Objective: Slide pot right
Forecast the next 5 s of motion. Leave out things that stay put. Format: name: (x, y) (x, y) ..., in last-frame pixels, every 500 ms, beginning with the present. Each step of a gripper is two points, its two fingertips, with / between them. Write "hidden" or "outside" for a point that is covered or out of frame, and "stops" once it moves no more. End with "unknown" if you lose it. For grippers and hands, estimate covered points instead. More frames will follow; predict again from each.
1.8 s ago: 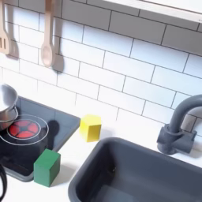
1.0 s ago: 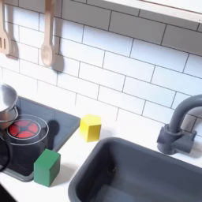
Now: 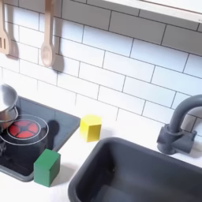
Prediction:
gripper: outside outside outside outside/(0, 108) outside/(3, 97) outside outside outside outside/(0, 99) outside/(1, 101) outside/(1, 104)

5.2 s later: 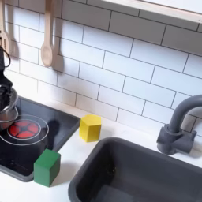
silver metal pot: (4, 107) (5, 107) (5, 109) (6, 110) (8, 113) (10, 115) (12, 117) (18, 121) (27, 126) (36, 129) (37, 130)
gripper: outside/(1, 106) outside/(1, 110) outside/(0, 116) outside/(6, 122) outside/(10, 123) outside/(17, 121) (3, 114)/(24, 122) (15, 118)/(36, 128) (28, 123)/(49, 133) (37, 127)/(57, 138) (36, 121)/(57, 133)

